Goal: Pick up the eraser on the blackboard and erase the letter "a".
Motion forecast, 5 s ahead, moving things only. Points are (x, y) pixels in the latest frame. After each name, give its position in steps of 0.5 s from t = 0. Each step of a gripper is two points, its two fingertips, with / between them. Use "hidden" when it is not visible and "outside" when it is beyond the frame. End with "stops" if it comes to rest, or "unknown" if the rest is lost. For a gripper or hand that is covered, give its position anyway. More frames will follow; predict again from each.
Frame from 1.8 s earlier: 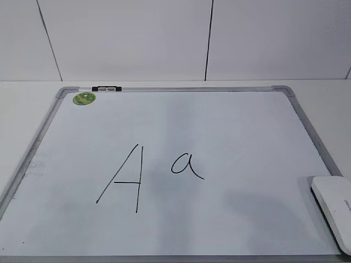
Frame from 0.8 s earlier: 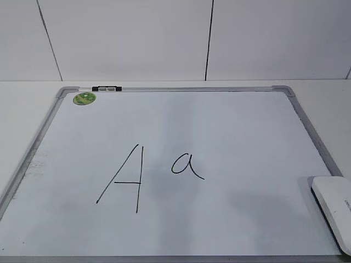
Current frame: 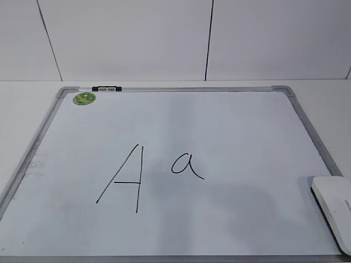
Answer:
robot's right gripper: outside outside outside outside outside outside (341, 217)/outside (333, 220)/outside (334, 219)/outside (328, 221)/outside (326, 221)/outside

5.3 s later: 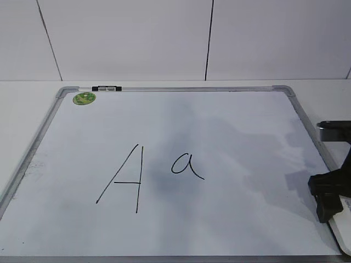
white board eraser: (341, 214) (341, 214) (341, 209) (344, 197) (341, 182) (308, 158) (276, 146) (263, 145) stops
robot's left gripper: outside outside outside outside outside outside outside outside outside outside (0, 129)/(15, 129)
robot's right gripper: (325, 221)/outside (329, 221)/outside (330, 221)/outside (332, 223)/outside (335, 188)/outside (303, 155)/(339, 148) (250, 141)/(282, 131) (244, 143)/(275, 133) stops

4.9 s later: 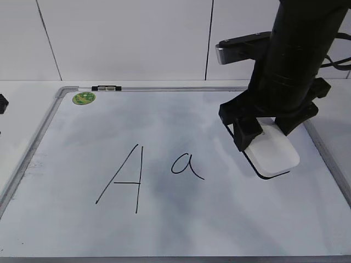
white board eraser: (262, 145) (261, 148) (260, 151) (260, 151) (259, 153) (258, 157) (256, 161) (247, 162) (220, 155) (215, 159) (209, 167)
robot's left gripper: outside/(6, 123) (23, 137)/(35, 137) (21, 148)/(33, 147) (31, 155)/(43, 154) (34, 153)/(42, 153) (35, 153)/(41, 153) (37, 152)/(39, 152) stops
robot's right gripper: (244, 143)/(275, 133) (242, 146)/(273, 135) (242, 149)/(272, 138) (242, 149)/(272, 138) (242, 149)/(272, 138) (242, 149)/(272, 138) (242, 149)/(272, 138) (233, 162)/(261, 151) (204, 148)/(230, 139) (201, 164)/(225, 155) (195, 168)/(220, 158)

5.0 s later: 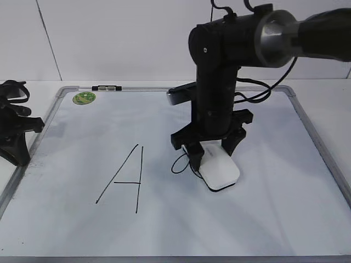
white board eraser: (211, 165) (191, 178) (194, 175) (205, 166) (209, 159) (200, 165) (187, 174) (177, 181) (187, 171) (203, 154) (226, 115)
robot's right gripper: (197, 167)/(222, 157) (174, 183)/(199, 168) (181, 176)/(206, 164) (194, 166)/(218, 157) (197, 158)/(221, 149) (187, 164)/(212, 154) (164, 182)/(188, 167) (162, 183)/(186, 167) (176, 171)/(201, 160) (184, 156)/(210, 145) (186, 89)/(216, 82)

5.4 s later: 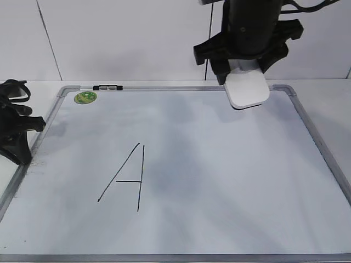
white board eraser: (244, 83) (303, 103) (318, 129) (317, 145) (316, 152) (315, 153) (314, 154) stops
robot's left gripper: (39, 152)/(41, 151) (39, 152)/(41, 151) (39, 152)/(41, 151) (39, 152)/(42, 151) (39, 152)/(42, 151) (39, 152)/(42, 151) (39, 152)/(42, 151) (39, 152)/(42, 151) (25, 151)/(44, 150) (5, 105)/(27, 103) outside
robot's right gripper: (221, 80)/(253, 70) (285, 85)/(319, 79) (302, 125)/(334, 122) (304, 144)/(335, 142) (301, 154)/(331, 152) (301, 154)/(331, 151) (299, 158)/(330, 155) (297, 160)/(333, 156) (294, 153)/(330, 150) (294, 116)/(331, 114) (332, 49)/outside

